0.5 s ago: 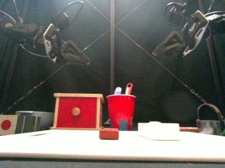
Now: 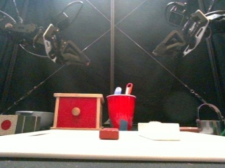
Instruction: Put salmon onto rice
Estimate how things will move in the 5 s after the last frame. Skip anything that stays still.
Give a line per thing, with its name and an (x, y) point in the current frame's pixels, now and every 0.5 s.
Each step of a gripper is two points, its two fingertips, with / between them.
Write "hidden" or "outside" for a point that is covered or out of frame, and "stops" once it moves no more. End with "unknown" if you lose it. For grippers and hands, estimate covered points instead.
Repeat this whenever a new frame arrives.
red-orange toy salmon piece: (109, 134) (109, 134) (109, 134) (109, 134) (109, 134) (109, 134) (106, 134) (104, 134) (103, 129) (131, 111) (150, 106)
left gripper: (88, 64)/(89, 62) (99, 70)/(101, 68) (110, 75)/(112, 73) (115, 84)/(118, 82) (102, 102)/(108, 100) (99, 106)/(116, 101) (97, 118)/(116, 114) (96, 129)/(116, 128) (94, 130)/(115, 129) (120, 115)/(142, 110) (137, 111)/(159, 106)
right gripper: (153, 53)/(155, 55) (156, 57)/(158, 60) (160, 62)/(162, 64) (163, 66)/(166, 69) (164, 68)/(167, 71) (166, 70)/(168, 73) (167, 72)/(169, 74) (168, 73)/(170, 76) (169, 74)/(171, 77) (170, 77)/(172, 79) (171, 79)/(173, 81)

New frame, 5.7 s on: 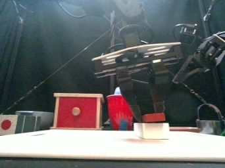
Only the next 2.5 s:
red-orange toy salmon piece: (153, 118) (150, 119) (147, 119) stops
white toy rice block: (151, 130) (149, 130) (146, 130) stops
left gripper: (140, 121)/(161, 119) (138, 118)/(161, 115) (134, 102)/(157, 96) (133, 78)/(148, 71) (116, 64)/(123, 54) (91, 54)/(91, 44)
right gripper: (173, 81)/(175, 83) (173, 81)/(176, 83) (173, 79)/(175, 81) (173, 72)/(175, 75) (171, 65)/(173, 68) (168, 63)/(171, 65)

